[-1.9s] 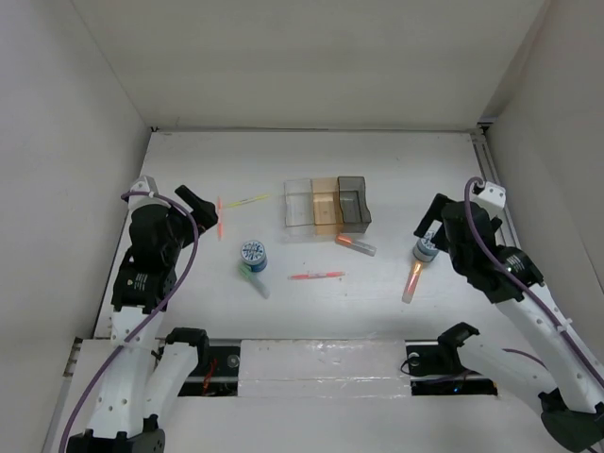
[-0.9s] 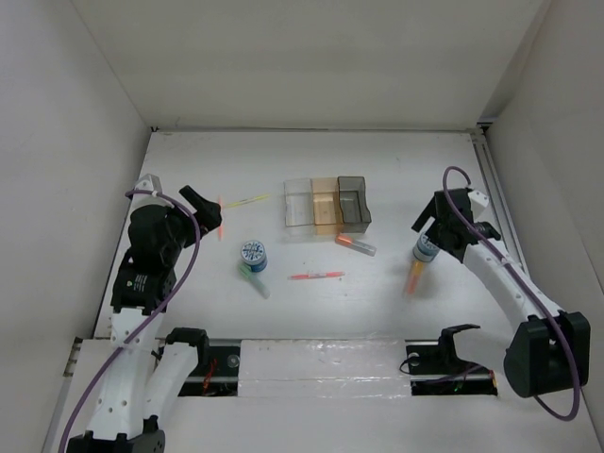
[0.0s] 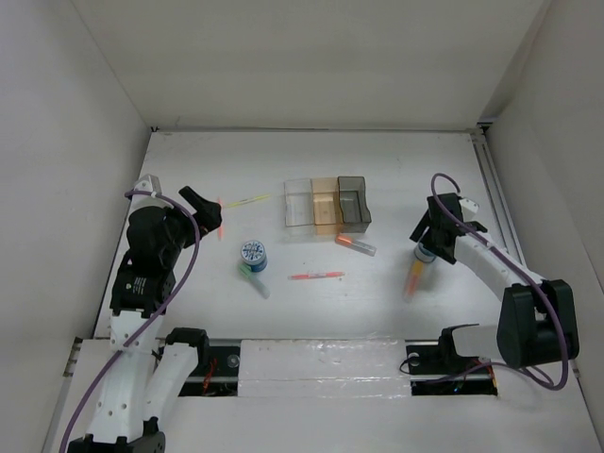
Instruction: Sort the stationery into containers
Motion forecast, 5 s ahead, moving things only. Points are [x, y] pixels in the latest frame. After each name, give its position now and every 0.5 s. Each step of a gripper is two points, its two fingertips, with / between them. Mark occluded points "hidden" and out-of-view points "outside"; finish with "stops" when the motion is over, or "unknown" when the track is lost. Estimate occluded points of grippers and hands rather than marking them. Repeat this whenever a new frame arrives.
blue round jar: [426, 247] [426, 246] [400, 201] [324, 169] [320, 177] [325, 186] [328, 186] [327, 187] stops
robot's left gripper: [187, 222]/[217, 204] [187, 222]/[217, 204] [187, 222]/[217, 204] [187, 222]/[217, 204] [188, 222]/[218, 204] [188, 222]/[219, 204] [189, 222]/[219, 205] [189, 222]/[220, 205] [191, 221]/[222, 204] [226, 249]/[256, 234] [233, 260]/[264, 246]
robot's right gripper: [420, 240]/[444, 255] [422, 240]/[443, 253] [392, 191]/[415, 201] [318, 165]/[340, 167] [313, 175]/[334, 176] [319, 185]/[340, 186] [322, 183]/[343, 184] [321, 183]/[342, 184] [312, 176]/[342, 176] [333, 174]/[366, 172] [340, 190]/[372, 187]

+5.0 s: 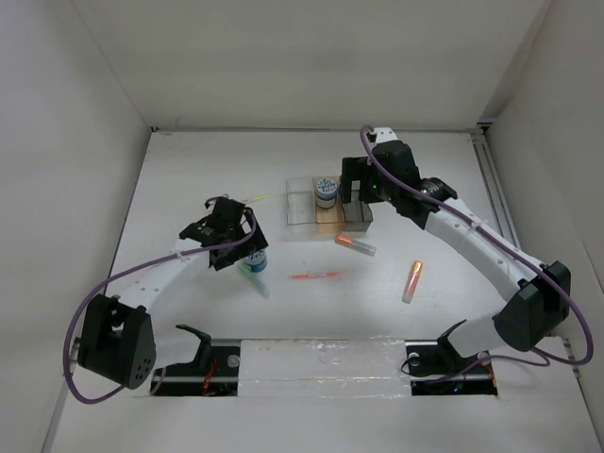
blue round jar: [254, 256] [254, 256] [250, 258] [249, 246] [289, 203] [320, 200] [330, 200] [329, 205] [328, 210] stops
robot's left gripper: [233, 260]/[263, 246] [235, 260]/[264, 246] [240, 258]/[260, 249] [239, 247]/[259, 239] [272, 203]/[294, 198] [317, 193]/[338, 191] [321, 197]/[341, 195] [320, 201]/[340, 199] [317, 196]/[350, 193] [288, 169]/[323, 161] [216, 203]/[252, 188]
robot's right gripper: [340, 190]/[372, 187] [341, 192]/[374, 188] [340, 193]/[372, 189] [341, 193]/[373, 189] [362, 178]/[395, 180] [408, 165]/[442, 175] [406, 172]/[440, 181] [404, 173]/[438, 181] [400, 179]/[433, 186] [406, 189]/[438, 203] [412, 241]/[439, 261]

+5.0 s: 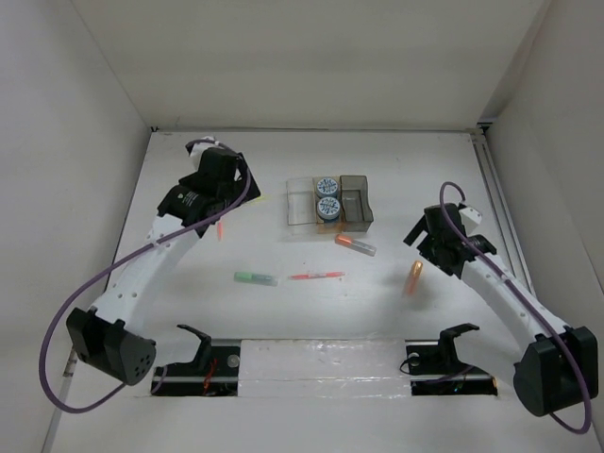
peach-orange highlighter: [412, 281] [412, 281] [412, 281] [400, 260] [366, 194] [358, 202] stops
robot's left gripper: [216, 203]/[252, 188] [210, 212]/[246, 199] [210, 210]/[246, 198] [208, 210]/[244, 198] [213, 212]/[249, 201] [214, 211]/[250, 200] [214, 211]/[250, 200] [216, 210]/[252, 200] [218, 210]/[254, 201] [220, 211]/[256, 202] [224, 210]/[259, 202]
robot's right gripper: [412, 241]/[439, 261] [405, 260]/[428, 278] [402, 275]/[417, 284] [403, 264]/[410, 267] [362, 182]/[368, 183] [350, 195]/[368, 194] [343, 205]/[368, 198] [344, 240]/[367, 229] [341, 248]/[361, 236] [342, 250]/[363, 237] [346, 252]/[367, 241]

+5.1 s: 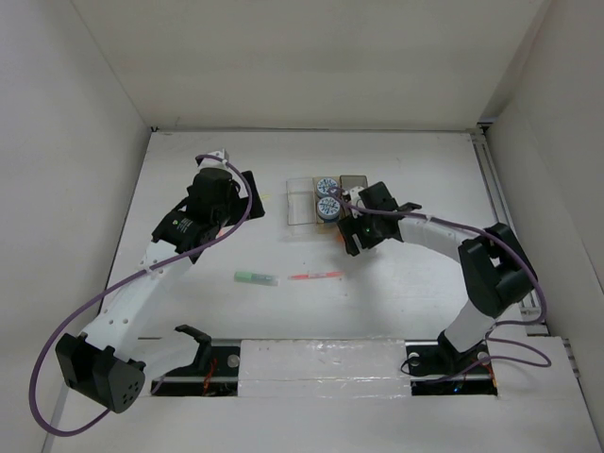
orange-capped grey highlighter: [356, 245] [355, 244] [350, 246] [358, 201] [360, 184] [350, 194] [346, 200] stops
robot's left gripper: [224, 210]/[260, 202] [225, 208]/[261, 201] [226, 207]/[262, 201] [222, 208]/[258, 199] [219, 209]/[254, 199] [220, 217]/[254, 202] [206, 223]/[239, 204] [149, 222]/[174, 192] [154, 225]/[178, 196] [159, 223]/[184, 195] [162, 221]/[187, 194]
robot's right gripper: [347, 252]/[367, 241] [354, 249]/[361, 245] [348, 254]/[354, 250] [352, 210]/[360, 209] [358, 181]/[365, 182] [343, 187]/[370, 191] [316, 187]/[347, 185] [259, 286]/[279, 262] [249, 281]/[264, 259] [255, 289]/[263, 275] [255, 288]/[259, 281]

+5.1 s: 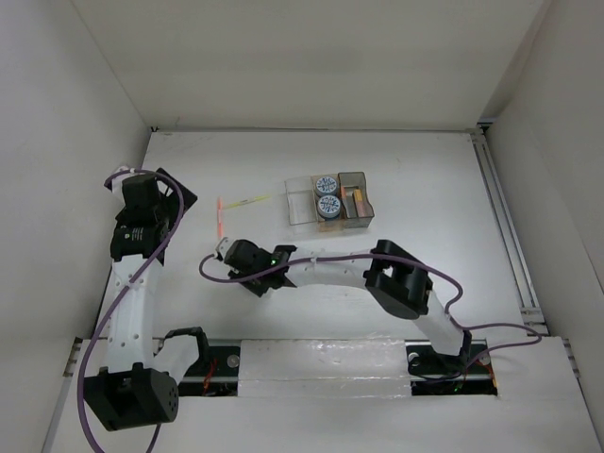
green highlighter: hidden [304, 188] [347, 184] [352, 199] stops
thin pink pen: hidden [316, 276] [316, 276] [316, 276] [316, 276] [316, 276] [316, 276] [316, 276] [322, 286] [322, 239] [293, 193]
robot's left gripper: [162, 221]/[187, 194] [175, 220]/[201, 196] [178, 219]/[205, 197] [183, 217]/[210, 196] [257, 231]/[291, 228] [301, 251]/[332, 268] [309, 266]/[334, 288] [319, 273]/[331, 284] [329, 281]/[331, 282] [330, 163]/[331, 163] [293, 186]/[294, 185]
robot's right gripper: [255, 286]/[259, 279] [303, 190]/[310, 189] [353, 190]/[360, 190] [347, 195]/[375, 196] [362, 173]/[396, 176] [368, 192]/[401, 190] [361, 211]/[391, 202] [362, 211]/[392, 201] [387, 201]/[418, 192] [403, 196]/[436, 189] [396, 197]/[430, 191]

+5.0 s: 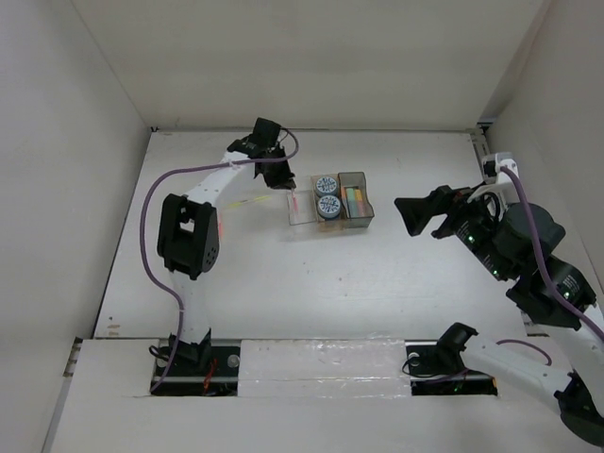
thin pink pen: [293, 192] [297, 197] [300, 206] [302, 209] [300, 212] stops
thin orange pen: [220, 218] hidden hidden hidden hidden [220, 218] [220, 218] [220, 218] [220, 218] [211, 217] [204, 214]
robot's left gripper: [293, 186]/[294, 186] [300, 191]/[301, 191] [304, 200]/[306, 200] [302, 202]/[306, 202] [282, 192]/[312, 190] [223, 177]/[253, 162] [207, 221]/[235, 207] [209, 230]/[228, 221] [212, 225]/[223, 219] [213, 221]/[215, 220] [213, 191]/[215, 190]
robot's right gripper: [396, 197]/[430, 191] [393, 200]/[426, 193] [390, 202]/[424, 196] [390, 203]/[424, 197] [389, 204]/[422, 197] [384, 206]/[417, 199] [379, 211]/[411, 203] [375, 212]/[406, 203] [376, 213]/[407, 203] [377, 214]/[408, 204] [381, 212]/[413, 203]

